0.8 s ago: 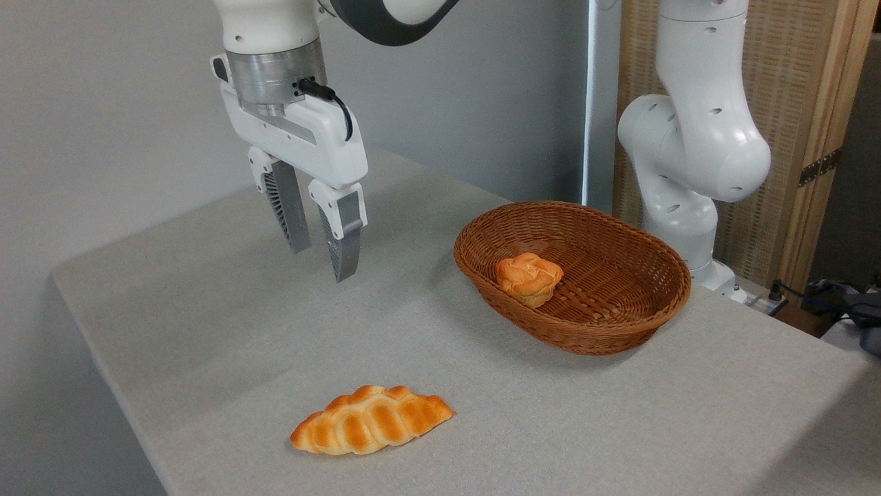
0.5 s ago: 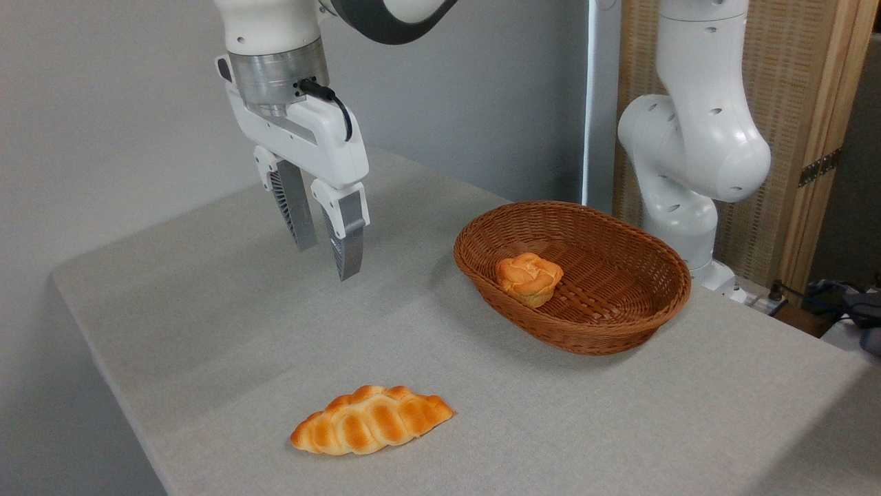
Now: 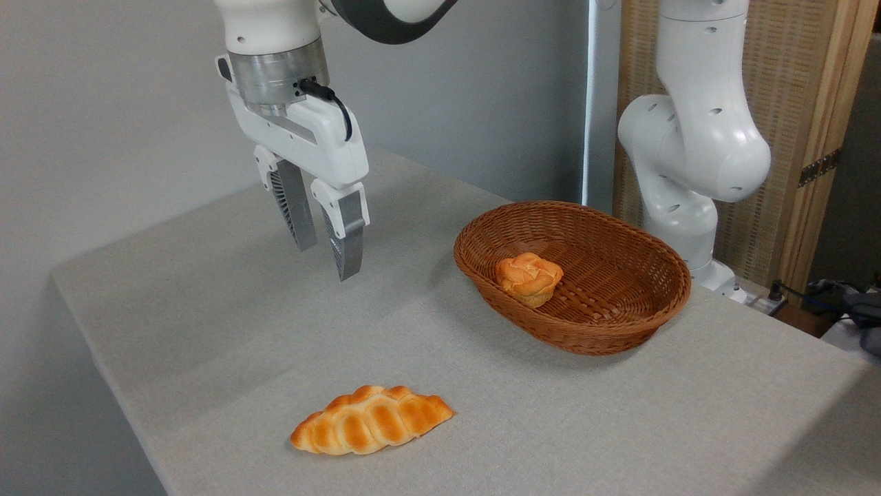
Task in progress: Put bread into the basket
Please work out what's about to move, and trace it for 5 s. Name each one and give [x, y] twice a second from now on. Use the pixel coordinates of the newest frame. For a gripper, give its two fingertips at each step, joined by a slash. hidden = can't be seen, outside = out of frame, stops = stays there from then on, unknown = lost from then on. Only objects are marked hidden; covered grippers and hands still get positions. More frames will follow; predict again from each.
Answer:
long golden croissant bread: [372, 420] [372, 420] [372, 420] [372, 420] [372, 420] [372, 420] [372, 420] [372, 420] [370, 419] [372, 356] [394, 272]
robot gripper: [348, 277]/[306, 248] [360, 297]/[318, 265] [371, 317]/[329, 282] [382, 367]/[353, 327] [388, 403]/[366, 360] [391, 424]/[371, 380] [391, 435]/[375, 394] [389, 432]/[375, 398] [385, 425]/[374, 398] [388, 359]/[379, 334] [406, 277]/[400, 253]

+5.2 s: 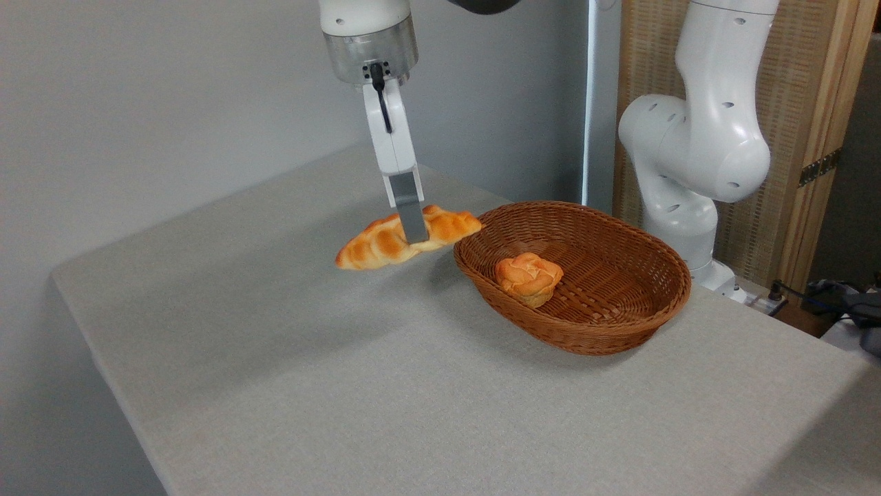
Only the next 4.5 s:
long golden croissant bread: [407, 237] [440, 223] [474, 222] [523, 228] [556, 240] [579, 250] [603, 261] [617, 267] stops
robot gripper: [417, 242]/[412, 219] [436, 233]/[453, 209] [467, 233]/[488, 208] [511, 239]/[539, 211] [522, 251]/[553, 217] [494, 256]/[521, 219] [466, 261]/[489, 221] [433, 271]/[438, 229] [395, 286]/[368, 248] [369, 289]/[326, 260]

